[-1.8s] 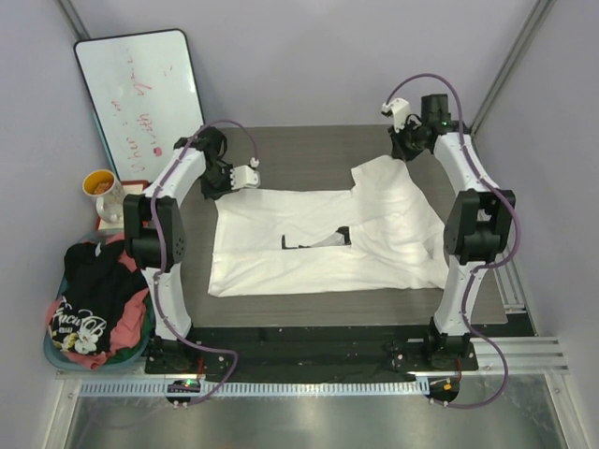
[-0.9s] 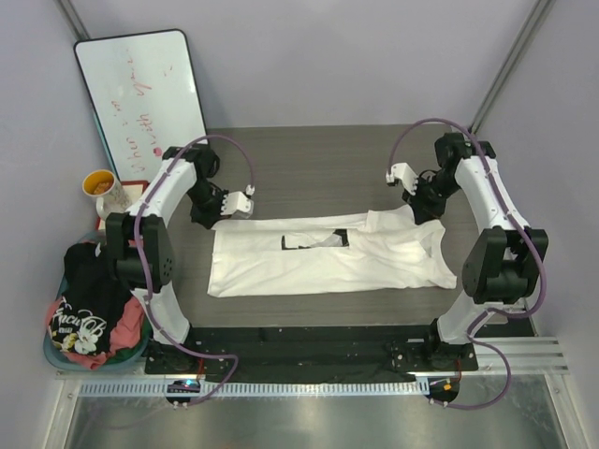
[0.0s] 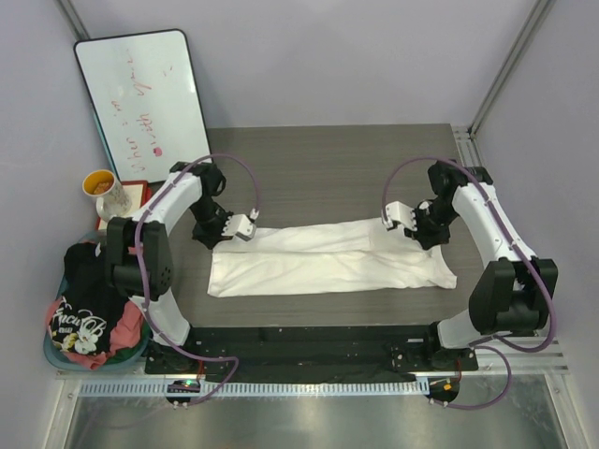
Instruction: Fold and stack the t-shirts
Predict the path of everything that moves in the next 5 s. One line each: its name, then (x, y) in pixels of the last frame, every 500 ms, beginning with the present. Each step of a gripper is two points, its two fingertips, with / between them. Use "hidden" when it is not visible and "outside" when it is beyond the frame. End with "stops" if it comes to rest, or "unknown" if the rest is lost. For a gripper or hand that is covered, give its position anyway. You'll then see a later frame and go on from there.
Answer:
robot's left gripper: (213, 249)/(213, 249) (214, 251)/(208, 264) (212, 230)/(207, 251) (231, 230)/(231, 230) (238, 233)/(238, 233) (238, 238)/(238, 238) (238, 244)/(238, 244) (238, 246)/(238, 246) (237, 250)/(237, 251) (237, 249)/(237, 249) (233, 253)/(233, 253)
robot's right gripper: (423, 246)/(423, 246) (427, 269)/(422, 254) (424, 259)/(423, 244) (410, 225)/(410, 225) (422, 205)/(427, 198) (411, 197)/(423, 191) (425, 210)/(436, 207) (420, 212)/(428, 210) (420, 214)/(424, 213) (422, 214)/(423, 214) (431, 228)/(432, 228)

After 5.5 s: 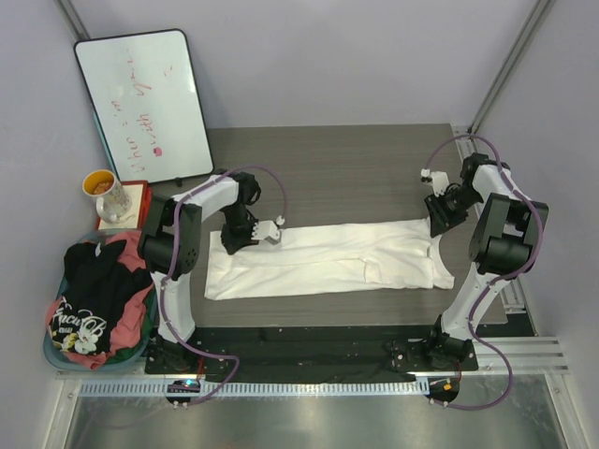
white t-shirt: (327, 259) (326, 258) (326, 258) (326, 258) (326, 259) (333, 241) (344, 216) (345, 212) (345, 212) (346, 213) (352, 217)
robot's left gripper: (233, 254)/(232, 255) (235, 235)/(234, 241) (234, 241)/(234, 241) (233, 242)/(233, 242) (228, 246)/(228, 246) (230, 229)/(228, 254) (230, 213)/(230, 240) (230, 217)/(231, 244) (206, 187)/(219, 213) (198, 175)/(216, 199) (200, 168)/(219, 192)
robot's right gripper: (432, 235)/(439, 232) (437, 206)/(439, 205) (426, 209)/(426, 209) (426, 230)/(426, 230) (430, 229)/(430, 229) (424, 200)/(424, 200) (401, 139)/(401, 139) (389, 116)/(390, 116) (331, 185)/(331, 185) (311, 215)/(311, 215) (325, 238)/(325, 238)

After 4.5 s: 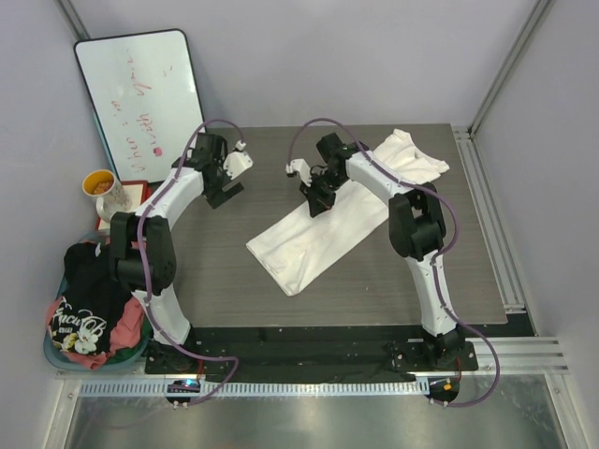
white t-shirt: (345, 212) (351, 217) (377, 231) (384, 239) (388, 245) (384, 243) (370, 237) (358, 231) stops
robot's left gripper: (198, 175)/(216, 199) (200, 168)/(219, 192) (202, 169)/(219, 193) (204, 170)/(220, 194) (205, 166)/(222, 190) (204, 173)/(220, 198) (200, 172)/(217, 197) (198, 175)/(215, 199) (203, 170)/(220, 195) (223, 162)/(238, 187) (301, 170)/(301, 170)
robot's right gripper: (311, 215)/(311, 215) (325, 238)/(325, 238) (369, 257)/(369, 257) (383, 248)/(384, 246) (382, 162)/(382, 162) (373, 155)/(373, 155) (324, 155)/(324, 155) (310, 148)/(310, 148) (376, 104)/(376, 104) (373, 153)/(373, 153) (363, 157)/(363, 157)

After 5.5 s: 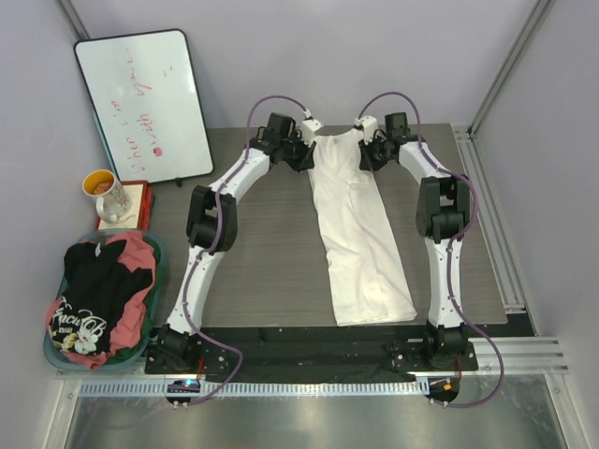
white t-shirt: (358, 231) (358, 231) (358, 231) (358, 231) (358, 231) (358, 231) (358, 231) (356, 229) (353, 226) (350, 224) (332, 215)
robot's left gripper: (315, 165)/(315, 165) (318, 173)/(318, 173) (317, 176)/(317, 176) (316, 172)/(316, 172) (307, 153)/(320, 179) (314, 220)/(314, 220) (333, 230)/(333, 230) (329, 238)/(329, 238) (332, 227)/(332, 227) (325, 214)/(325, 214) (298, 192)/(298, 192)
robot's right gripper: (360, 166)/(360, 166) (361, 168)/(361, 168) (368, 171)/(368, 171) (369, 171)/(371, 169) (379, 181)/(392, 163) (400, 216)/(400, 216) (396, 244)/(396, 244) (390, 241)/(390, 241) (390, 236)/(390, 236) (390, 228)/(390, 228) (389, 223)/(389, 223)

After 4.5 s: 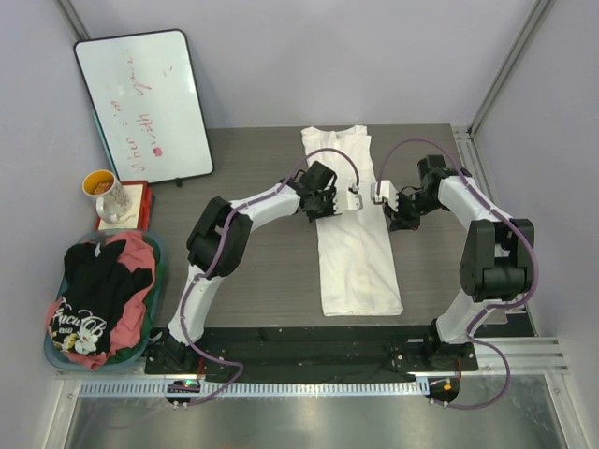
white t-shirt: (350, 224) (330, 215) (324, 213) (324, 213) (324, 213) (324, 213) (324, 213) (324, 213) (324, 213) (324, 212) (324, 207)
robot's left gripper: (323, 213)/(323, 213) (297, 191)/(297, 192) (286, 202)/(288, 230) (279, 239)/(269, 264) (285, 260)/(271, 281) (283, 277)/(268, 298) (291, 275)/(278, 294) (291, 273)/(278, 292) (291, 273)/(278, 292) (280, 284)/(280, 284) (280, 270)/(280, 270)
robot's right gripper: (390, 228)/(390, 228) (389, 224)/(389, 222) (374, 247)/(372, 226) (360, 270)/(353, 248) (363, 298)/(349, 280) (339, 292)/(327, 273) (346, 301)/(333, 282) (347, 310)/(333, 290) (336, 304)/(331, 296) (336, 299)/(335, 298) (328, 285)/(328, 284)

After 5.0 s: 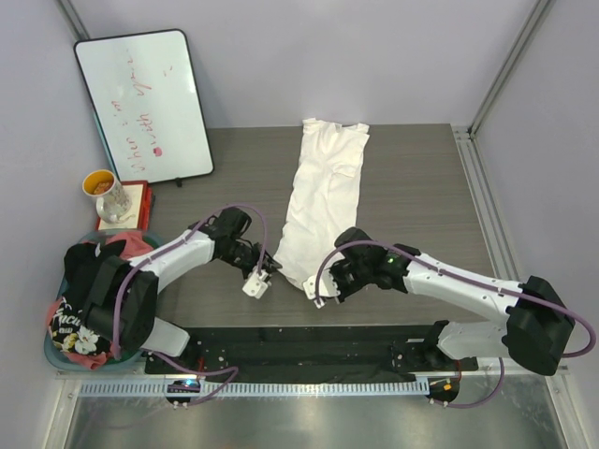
white t-shirt: (324, 207) (321, 215) (319, 220) (321, 215) (323, 209) stops
robot's left gripper: (280, 269)/(280, 269) (273, 279)/(273, 279) (271, 287)/(271, 287) (286, 250)/(286, 250) (290, 232)/(290, 232) (296, 218)/(296, 218) (300, 207)/(299, 208) (304, 182)/(297, 207) (302, 175)/(302, 175) (302, 191)/(302, 191) (297, 210)/(297, 210)
robot's right gripper: (329, 285)/(328, 284) (331, 286)/(331, 285) (335, 297)/(334, 296) (338, 276)/(338, 275) (348, 240)/(348, 239) (345, 220)/(344, 219) (347, 215)/(346, 214) (345, 205)/(345, 189) (343, 184)/(343, 184) (341, 213)/(341, 213) (342, 205)/(342, 205)

